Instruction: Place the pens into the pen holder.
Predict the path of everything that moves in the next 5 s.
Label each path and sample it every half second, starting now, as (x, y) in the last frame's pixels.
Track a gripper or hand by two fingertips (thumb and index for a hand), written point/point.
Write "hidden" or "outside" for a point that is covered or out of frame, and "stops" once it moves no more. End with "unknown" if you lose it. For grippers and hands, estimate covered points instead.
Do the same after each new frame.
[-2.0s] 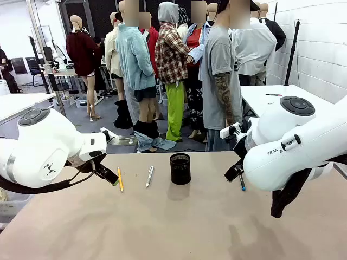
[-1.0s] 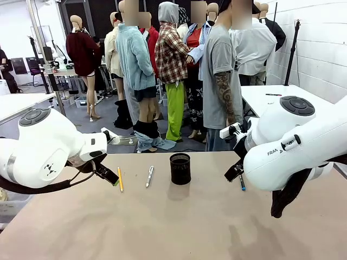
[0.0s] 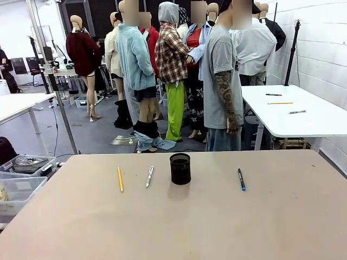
black pen with blue end: (242, 179) (242, 179) (242, 179) (242, 179) (242, 179) (242, 179) (242, 179) (242, 180) (243, 181) (241, 178) (224, 149)
white pen with grey grip: (297, 112) (297, 112) hidden hidden hidden hidden hidden hidden (260, 81) (258, 82) hidden
hand on the left: (237, 130)/(234, 133) (237, 130)/(234, 134) (238, 129)/(235, 133) (238, 129)/(235, 133) (238, 129)/(235, 133) outside outside outside (261, 80)/(262, 84) (259, 81)/(259, 85) outside
robot's right gripper: outside (343, 99)/(312, 112) (270, 130)/(250, 141) (261, 137)/(241, 145) (258, 148)/(238, 155) (250, 169)/(230, 172) (251, 173)/(231, 176) (249, 178)/(233, 180) (244, 179)/(239, 179) (241, 177)/(238, 178) (224, 145)/(222, 145)

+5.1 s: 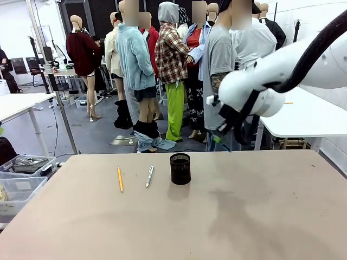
black pen with blue end: (220, 141) (197, 141) (180, 141) (174, 144) (174, 152) (176, 160) (179, 165) stops
yellow pencil: (280, 103) (280, 103) (279, 101) (276, 99) hidden hidden hidden hidden (256, 77) (248, 78) (255, 76)
hand on the left: outside outside (281, 100)/(278, 103) (273, 92)/(271, 97) (265, 84)/(264, 89) outside outside (261, 82)/(261, 88) (275, 81)/(273, 88) (277, 90)/(274, 94) (281, 88)/(277, 93)
robot's left gripper: (1, 132)/outside (1, 132)/outside (1, 132)/outside (1, 132)/outside (1, 132)/outside (1, 132)/outside (0, 132)/outside (0, 132)/outside (0, 132)/outside (3, 132)/outside (81, 128)/(59, 125)
robot's right gripper: (216, 139)/(215, 140) (180, 126)/(179, 127) (178, 141)/(178, 142) (173, 140)/(173, 141) (171, 151)/(171, 151) (173, 154)/(174, 157) (205, 145)/(203, 151) (274, 146)/(264, 152) (341, 150)/(320, 152) outside/(345, 156) outside/(343, 155)

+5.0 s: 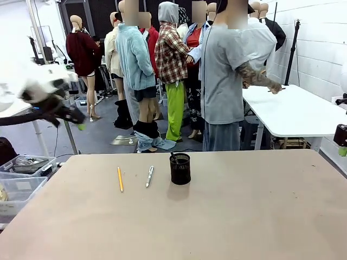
yellow pencil: (120, 179) (120, 179) (120, 179) (120, 179) (120, 179) (120, 179) (120, 180) (118, 178) (115, 171) (116, 152) (127, 143)
white pen with grey grip: hidden hidden (252, 86) (221, 90) (206, 93) (198, 92) (171, 94) (159, 96) (153, 99) (155, 102) (165, 110)
yellow pencil: (255, 76) (256, 78) (255, 84) (221, 90) (205, 89) (197, 87) (171, 89) (158, 92) (151, 95) (153, 99) (163, 104)
black pen with red end: (277, 90) (267, 83) (257, 84) (221, 89) (205, 92) (198, 91) (171, 93) (159, 96) (151, 98) (154, 102) (164, 109)
hand on the left: (281, 88)/(277, 93) (269, 82)/(266, 87) (255, 83)/(253, 89) (225, 84)/(228, 92) (208, 88)/(210, 94) (205, 85)/(206, 93) (176, 87)/(178, 94) (162, 89)/(165, 96) (154, 92)/(157, 99) (156, 95)/(160, 102) (166, 101)/(173, 108)
hand on the right: (249, 81)/(247, 86) (250, 80)/(249, 86) (250, 83)/(248, 89) (225, 87)/(220, 96) (214, 94)/(207, 103) (235, 147)/(239, 153) (224, 148)/(227, 154) (218, 148)/(220, 154) (214, 148)/(217, 154) (216, 147)/(219, 153) (222, 147)/(225, 153)
robot's left gripper: (81, 128)/(59, 125) (104, 146)/(80, 145) (106, 148)/(83, 151) (126, 164)/(105, 169) (125, 171)/(104, 175) (125, 173)/(105, 178) (122, 176)/(110, 179) (118, 178)/(115, 178) (116, 168)/(114, 168) (120, 147)/(119, 147) (135, 141)/(134, 141)

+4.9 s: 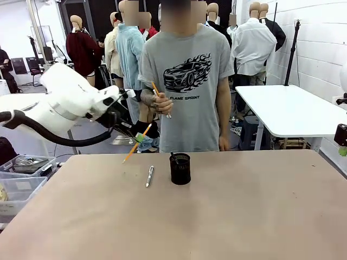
yellow pencil: (137, 144) (87, 142) (46, 142) (43, 142) (75, 134) (119, 127) (156, 127) (176, 136) (179, 141) (178, 139) (174, 132)
white pen with grey grip: (163, 105) (172, 129) (177, 143) (177, 148) (182, 162) stops
yellow pencil: (160, 99) (172, 124) (180, 148) (181, 162) (184, 163) (184, 164) (184, 164) (184, 164) (184, 163) (184, 160) (184, 160)
black pen with red end: (162, 103) (173, 130) (179, 153) (180, 165) (180, 168) (181, 169) (181, 169) (181, 169) (181, 168) (181, 166) (181, 165)
hand on the left: (164, 95)/(171, 103) (176, 123)/(181, 130) (186, 142)/(186, 150) (181, 140)/(178, 151) (162, 124)/(159, 138) (155, 141)/(153, 148) (152, 147)/(150, 152) (152, 148)/(150, 153) (155, 148)/(153, 153) (160, 148)/(157, 153) (163, 148)/(160, 153)
hand on the right: (221, 147)/(223, 153) (226, 146)/(229, 152) (229, 145)/(232, 151) (227, 145)/(231, 152) (225, 146)/(228, 153) (217, 148)/(220, 154) (212, 148)/(215, 154) (213, 148)/(216, 154) (216, 147)/(219, 154) (219, 148)/(221, 154) (220, 148)/(223, 154)
robot's left gripper: (140, 140)/(139, 140) (102, 148)/(102, 148) (34, 139)/(34, 138) (31, 142)/(31, 142) (71, 133)/(72, 132) (120, 124)/(120, 123) (158, 122)/(158, 121) (179, 133)/(179, 133) (180, 138)/(180, 138) (179, 137)/(179, 136) (174, 127)/(174, 126)

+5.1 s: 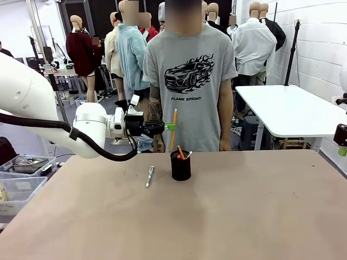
yellow pencil: (173, 130) (181, 138) (181, 155) stops
robot's left gripper: (175, 127)/(175, 127) (182, 134)/(182, 134) (180, 136)/(180, 134) (159, 127)/(158, 123) (99, 133)/(98, 127) (93, 148)/(89, 143) (117, 158)/(110, 154) (123, 158)/(115, 154) (133, 169)/(124, 165) (148, 165)/(139, 161) (157, 170)/(147, 167)

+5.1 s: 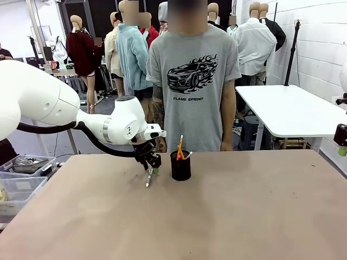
white pen with grey grip: (150, 177) (150, 177) (148, 176) (141, 171) (141, 154) (153, 135) (160, 131) (171, 134) (177, 137) stops
robot's left gripper: (156, 172)/(147, 168) (155, 174)/(146, 170) (153, 173)/(150, 172) (149, 171)/(147, 170) (141, 153)/(139, 152) (161, 119)/(160, 119) (162, 129)/(161, 128) (174, 130)/(174, 128) (182, 131)/(182, 130) (181, 134)/(181, 132) (180, 137)/(180, 135)

